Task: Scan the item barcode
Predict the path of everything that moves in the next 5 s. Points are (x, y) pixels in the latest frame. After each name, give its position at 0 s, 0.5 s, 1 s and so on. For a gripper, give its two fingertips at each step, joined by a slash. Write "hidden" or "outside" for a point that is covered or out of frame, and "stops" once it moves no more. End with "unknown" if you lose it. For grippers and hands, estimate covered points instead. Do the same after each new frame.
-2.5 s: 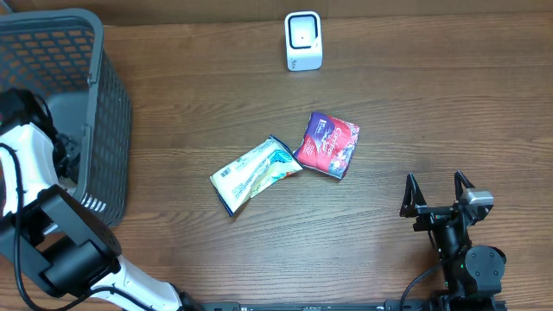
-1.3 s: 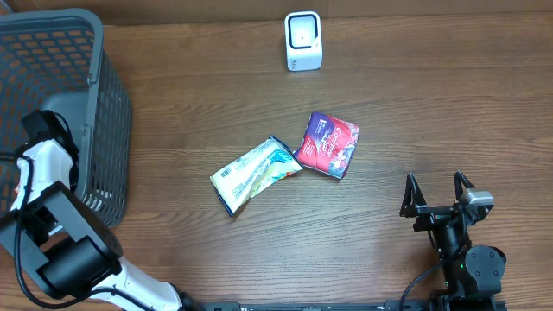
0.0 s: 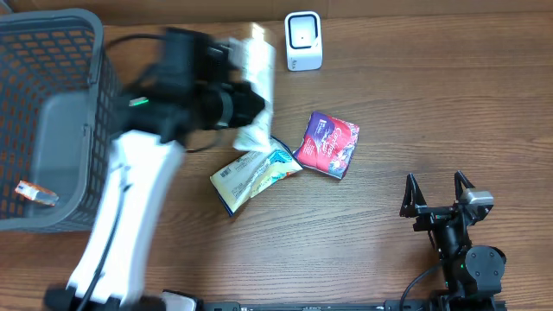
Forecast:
white tube with gold cap: (257, 90) (296, 141) (301, 153) (285, 154) stops
white and blue snack bag: (254, 175) (254, 175) (253, 173) (245, 178) stops
robot's left gripper: (257, 104)/(257, 104) (297, 155)/(298, 155) (296, 165)/(309, 165) (290, 131)/(318, 131) (257, 100)/(288, 98) (103, 83)/(151, 56) outside/(29, 115) (11, 178)/(33, 132) (11, 209)/(31, 168) (28, 204)/(52, 169) (40, 189)/(46, 181)

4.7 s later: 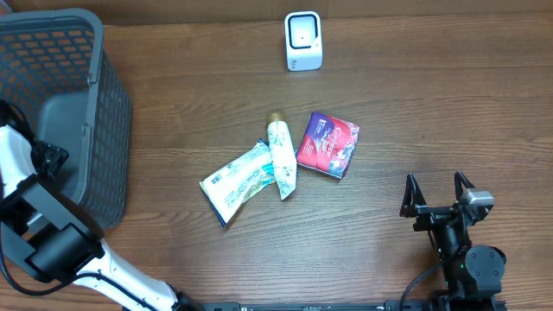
small orange packet: hidden hidden hidden hidden hidden (356, 162) (372, 181) stops
robot's left gripper: (30, 201)/(54, 170) (44, 186)/(44, 186) (31, 158)/(31, 158) (139, 57)/(139, 57) (334, 121)/(334, 121) (358, 150)/(366, 152) (340, 122)/(354, 125) (251, 68)/(298, 65) (178, 53)/(229, 45) (155, 52)/(207, 43) (155, 52)/(207, 43)

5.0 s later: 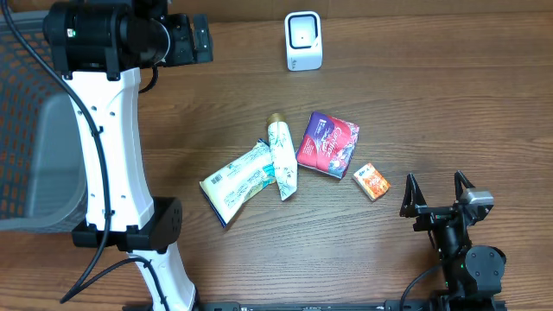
pink and purple Carefree pack: (327, 144) (327, 144) (327, 144) (327, 144) (327, 144) (327, 144) (327, 144) (325, 144) (321, 141) (331, 100) (325, 93)
robot's right gripper: (410, 175)/(455, 173) (410, 175)/(454, 173) (409, 173)/(453, 166) (396, 201)/(429, 167) (396, 147)/(437, 135) (357, 109)/(378, 117) (341, 133)/(365, 148) (329, 144)/(349, 155) (334, 148)/(335, 148) (342, 105)/(342, 105) (334, 104)/(334, 104)

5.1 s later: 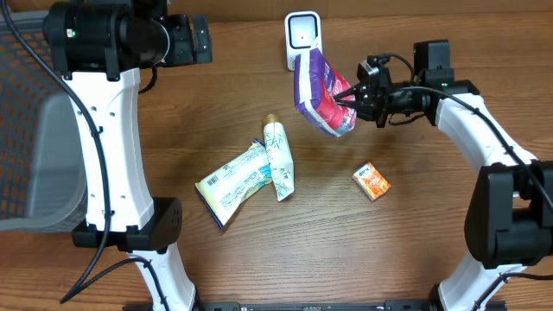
pink and purple Carefree pack: (324, 92) (319, 59) (312, 28) (304, 33) (333, 23) hidden hidden hidden hidden hidden hidden
robot's right gripper: (332, 102)/(332, 102) (332, 63)/(332, 63) (325, 25)/(326, 25) (311, 49)/(311, 49) (325, 36)/(325, 36) (521, 50)/(521, 50) outside outside (546, 71)/outside (383, 143)/(398, 149) (355, 183)/(383, 176)

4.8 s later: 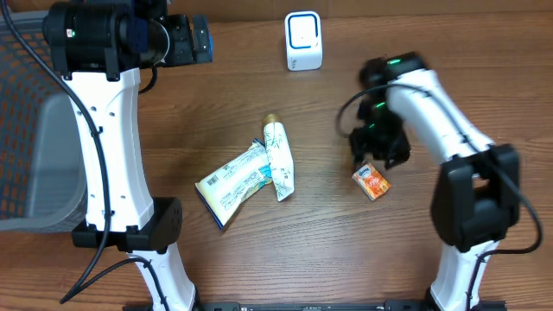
small orange packet: (372, 181) (371, 182) (370, 183) (350, 177) (317, 168) (327, 179) (331, 183) (327, 175) (321, 161) (314, 148) (322, 121)
robot's right gripper: (360, 172)/(387, 170) (346, 191)/(371, 183) (354, 191)/(371, 187) (370, 187)/(370, 187) (314, 168)/(314, 168) (326, 179)/(326, 179) (364, 168)/(380, 174) (329, 182)/(349, 184) (335, 185)/(335, 185) (321, 156)/(321, 156) (329, 123)/(329, 123)

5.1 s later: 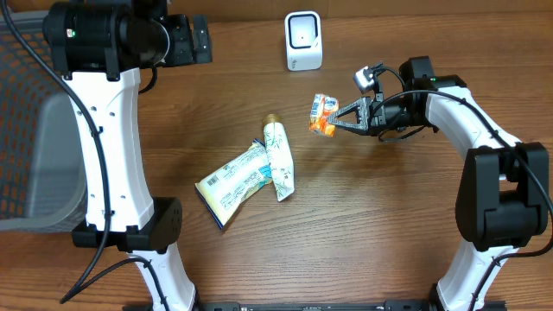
small orange packet: (324, 115) (320, 111) (328, 93) hidden (318, 27) hidden hidden hidden (551, 146) stops
robot's right gripper: (329, 121)/(329, 121) (320, 123)/(320, 123) (336, 92)/(336, 92) (328, 5)/(328, 5) (323, 28)/(323, 28) (362, 13)/(362, 13) (550, 71)/(551, 71) outside outside outside (346, 86)/(375, 93)

